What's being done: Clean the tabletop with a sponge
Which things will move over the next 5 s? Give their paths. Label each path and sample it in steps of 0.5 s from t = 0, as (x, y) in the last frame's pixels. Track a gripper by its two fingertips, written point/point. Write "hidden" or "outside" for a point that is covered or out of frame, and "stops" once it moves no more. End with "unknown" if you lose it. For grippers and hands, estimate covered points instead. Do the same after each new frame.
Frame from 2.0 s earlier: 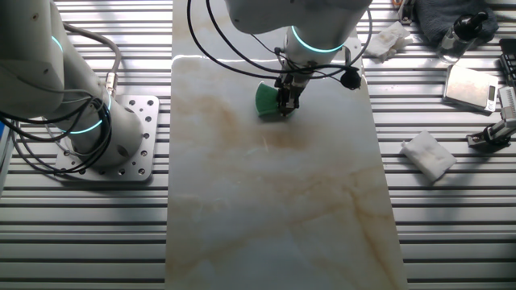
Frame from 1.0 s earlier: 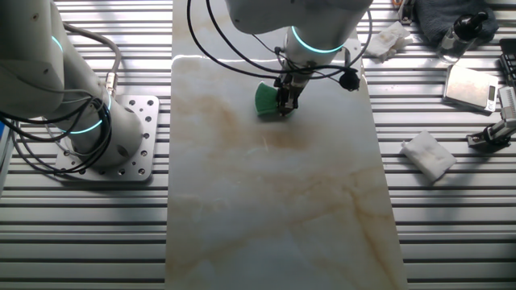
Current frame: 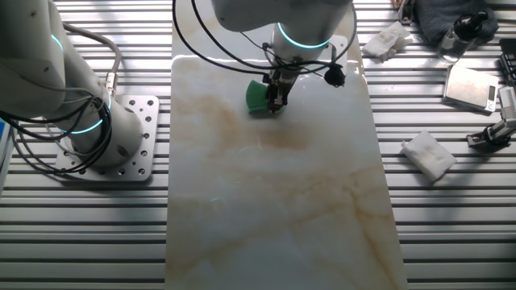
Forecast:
green sponge: (265, 98) (265, 95) (266, 91) (270, 88) (275, 86) (282, 84) (289, 81) (297, 78) (301, 76) stops
gripper: (272, 92)/(271, 106) (272, 88)/(271, 101) (274, 86)/(272, 100) (278, 84)/(276, 97) (286, 81)/(283, 95) (291, 80)/(289, 93) (298, 77)/(295, 91) (306, 74)/(304, 88) (311, 71)/(309, 85) stops

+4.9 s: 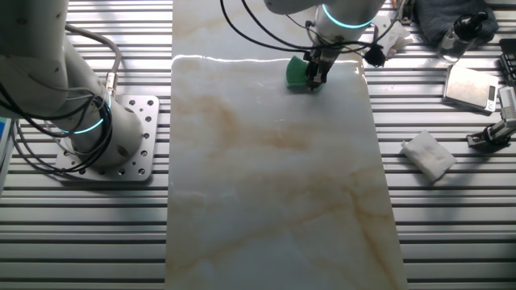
green sponge: (304, 74) (306, 74) (310, 79) (310, 84) (312, 88) (313, 93) (311, 102) (308, 112) (305, 122) stops
gripper: (312, 70)/(310, 84) (315, 72)/(313, 85) (317, 77)/(317, 91) (319, 81)/(318, 94) (320, 84)/(320, 98) (320, 91)/(320, 104) (318, 98)/(319, 112) (314, 108)/(316, 122) (310, 116)/(312, 130) stops

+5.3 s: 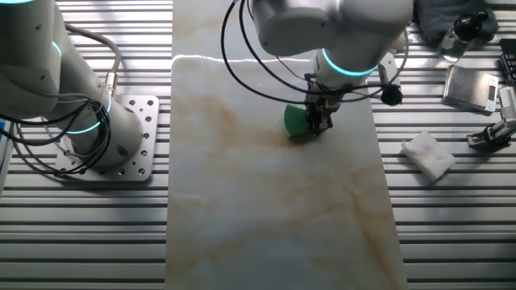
green sponge: (304, 122) (305, 116) (305, 105) (304, 93) (303, 85) (302, 82) (301, 85) (301, 96) (303, 97) (309, 95) (314, 93)
gripper: (309, 114)/(311, 129) (311, 107)/(312, 121) (311, 98)/(312, 112) (310, 86)/(310, 100) (309, 77)/(308, 91) (308, 75)/(308, 88) (308, 84)/(308, 97) (307, 91)/(308, 105) (309, 91)/(310, 105) (317, 90)/(318, 104) (323, 86)/(324, 100)

